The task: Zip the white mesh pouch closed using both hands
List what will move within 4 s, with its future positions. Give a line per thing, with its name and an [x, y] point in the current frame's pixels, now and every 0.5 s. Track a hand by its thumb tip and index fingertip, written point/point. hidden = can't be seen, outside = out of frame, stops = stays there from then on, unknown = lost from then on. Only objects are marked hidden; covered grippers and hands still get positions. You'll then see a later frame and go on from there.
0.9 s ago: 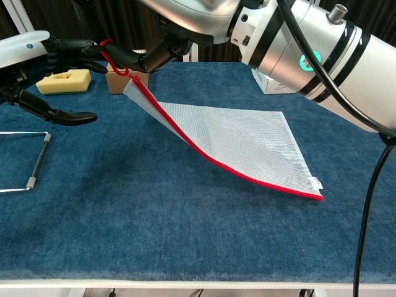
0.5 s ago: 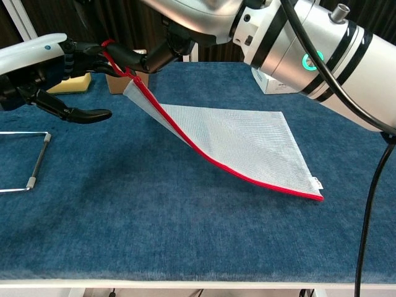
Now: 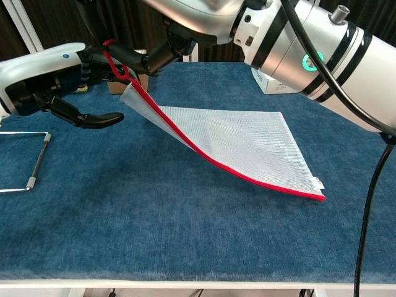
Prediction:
white mesh pouch with red zipper: [226, 140] [224, 143] [216, 141] [205, 136] [185, 121] [166, 107] [160, 103] [163, 119] [166, 156]
left robot hand: [123, 116]/[138, 82] [127, 110]/[140, 84] [118, 98]/[135, 80] [106, 77]/[128, 64] [88, 57]/[120, 43] [72, 57]/[102, 40] [66, 61]/[94, 43] [66, 69]/[90, 46] [37, 102]/[50, 34]
right robot hand: [109, 47]/[111, 51] [112, 51]/[113, 57] [128, 59]/[127, 61] [146, 81]/[139, 87] [178, 106]/[169, 115] [276, 139]/[273, 138] [331, 160]/[328, 157] [338, 181]/[304, 146] [357, 151]/[319, 64]

